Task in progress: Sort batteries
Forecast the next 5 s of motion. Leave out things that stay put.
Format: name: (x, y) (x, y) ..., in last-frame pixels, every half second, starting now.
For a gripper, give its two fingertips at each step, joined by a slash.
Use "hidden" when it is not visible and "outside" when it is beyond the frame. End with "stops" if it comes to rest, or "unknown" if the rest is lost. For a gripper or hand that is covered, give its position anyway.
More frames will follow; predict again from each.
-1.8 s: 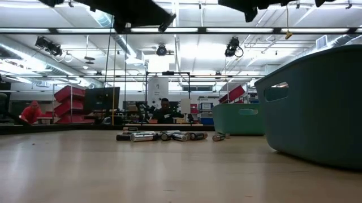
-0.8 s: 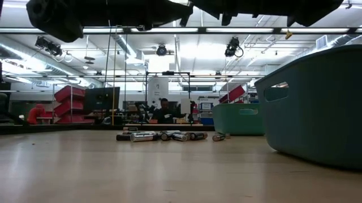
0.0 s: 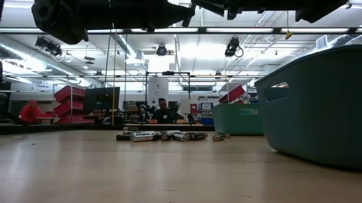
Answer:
dark slim battery: (189, 15) (189, 8) (189, 7) (190, 11) (204, 22) (221, 57) hidden hidden hidden hidden hidden
robot's left gripper: (191, 11)/(192, 11) (191, 3)/(192, 3) outside (187, 12)/(192, 9) (172, 30)/(178, 29) (154, 42)/(161, 42) (154, 41)/(162, 42) (154, 44)/(162, 45) (156, 46)/(163, 48) (172, 64)/(174, 62) (149, 120)/(151, 119)
robot's right gripper: outside outside outside (189, 2)/(190, 2) (204, 12)/(205, 12) (226, 68)/(227, 68) (243, 97)/(245, 98) (244, 98)/(246, 99) (235, 82)/(239, 84) (236, 55)/(238, 57) (236, 56)/(237, 59)

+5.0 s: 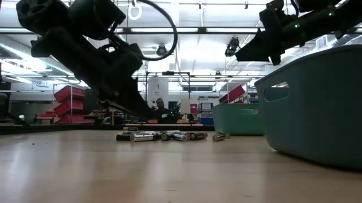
silver and black battery: (145, 133) (145, 133) (145, 133) (148, 133) (152, 130) (161, 114) (184, 51) (187, 16) (188, 7) (191, 3) (194, 2)
black and copper battery: (134, 134) (134, 134) (134, 134) (128, 134) (122, 135) stops
robot's left gripper: (149, 120)/(151, 119) (145, 123)/(147, 123) (145, 124)/(149, 124) (145, 135)/(150, 137) (147, 135)/(148, 135) (160, 114)/(161, 114) (185, 48)/(186, 48) (190, 10)/(190, 9) (191, 6)/(192, 5) outside outside
robot's right gripper: (236, 56)/(237, 59) (236, 56)/(237, 59) (236, 56)/(237, 59) (236, 56)/(237, 59) (236, 56)/(237, 59) (236, 55)/(237, 58) (233, 34)/(234, 38) outside/(223, 3) outside outside outside

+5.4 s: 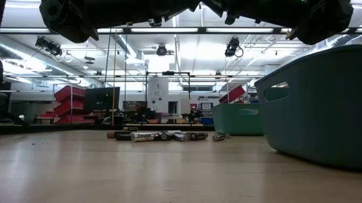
silver and black battery: (196, 2) (195, 3) (201, 11) (206, 18) (212, 25) hidden hidden hidden hidden hidden hidden
robot's left gripper: outside (199, 0)/outside (197, 12)/(199, 10) (196, 21)/(199, 16) (194, 40)/(198, 37) (192, 44)/(197, 42) (192, 46)/(197, 43) (192, 49)/(197, 45) (182, 83)/(186, 81) (165, 103)/(170, 104) (165, 117)/(171, 120)
robot's right gripper: outside outside outside outside (205, 18)/(206, 19) (231, 80)/(232, 80) (242, 99)/(243, 99) (242, 100)/(244, 100) (234, 73)/(235, 74) (235, 60)/(235, 62) (235, 59)/(236, 60)

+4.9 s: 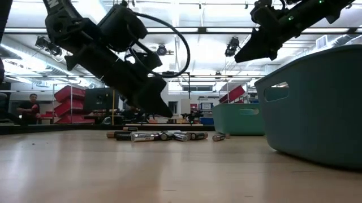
silver and black battery: (170, 133) (170, 133) (170, 133) (170, 133) (174, 128) (185, 110) (196, 58) (208, 6) hidden (210, 1) (210, 1)
robot's left gripper: (166, 115)/(171, 117) (167, 129)/(172, 132) (162, 133)/(168, 137) (163, 135)/(166, 137) (166, 131)/(168, 132) (178, 115)/(180, 115) (193, 57)/(195, 57) (206, 8)/(207, 6) outside stops
robot's right gripper: (235, 59)/(236, 60) (235, 58)/(236, 60) (235, 58)/(236, 60) (235, 58)/(236, 60) (235, 58)/(236, 60) (233, 53)/(234, 55) (228, 30)/(228, 33) outside/(231, 1) outside outside outside

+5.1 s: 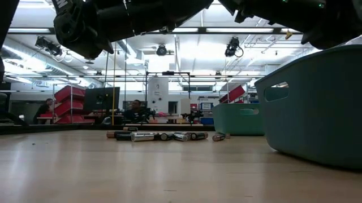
silver and black battery: (210, 1) (210, 1) (210, 1) (211, 4) (217, 32) (227, 42) (238, 55) (249, 101) hidden hidden hidden
robot's left gripper: (210, 0)/outside (210, 0)/outside (209, 1)/outside (205, 20)/(212, 16) (179, 53)/(188, 54) (175, 55)/(184, 56) (178, 54)/(187, 55) (178, 54)/(187, 55) (178, 54)/(187, 55) (178, 54)/(187, 55) (187, 62)/(194, 65)
robot's right gripper: outside outside outside outside (212, 33)/(214, 34) (219, 27)/(221, 27) (227, 47)/(228, 48) (244, 95)/(245, 96) (249, 101)/(250, 101) (248, 101)/(250, 101) (233, 73)/(234, 74)

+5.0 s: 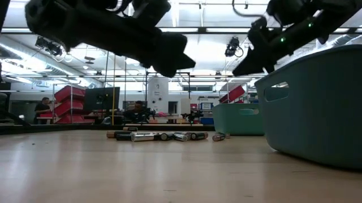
silver Energizer battery: (145, 137) (145, 137) (145, 137) (145, 137) (145, 137) (145, 137) (147, 137) (150, 137) (155, 134) (170, 110) (200, 56)
black battery with metallic end: (127, 138) (127, 138) (127, 138) (127, 138) (127, 138) (124, 138) (114, 138) (98, 138) (93, 137) (90, 137) (90, 137)
silver and black battery: (167, 136) (167, 136) (167, 136) (167, 136) (167, 136) (167, 136) (168, 136) (170, 136) (173, 136) stops
robot's left gripper: (187, 62)/(194, 65) (155, 87)/(156, 85) (145, 112)/(146, 112) (145, 120)/(147, 120) (142, 129)/(145, 131) (142, 135)/(144, 137) (141, 139)/(143, 142) (143, 139)/(144, 140) (144, 138)/(144, 139) (154, 129)/(155, 130) (196, 60)/(198, 60)
robot's right gripper: (233, 73)/(234, 74) (232, 60)/(233, 62) (233, 60)/(233, 62) (232, 60)/(233, 62) (232, 61)/(233, 63) (233, 62)/(234, 64) (233, 63)/(234, 65) (233, 63)/(234, 65) (233, 63)/(234, 65) (233, 63)/(234, 65) (231, 49)/(231, 51)

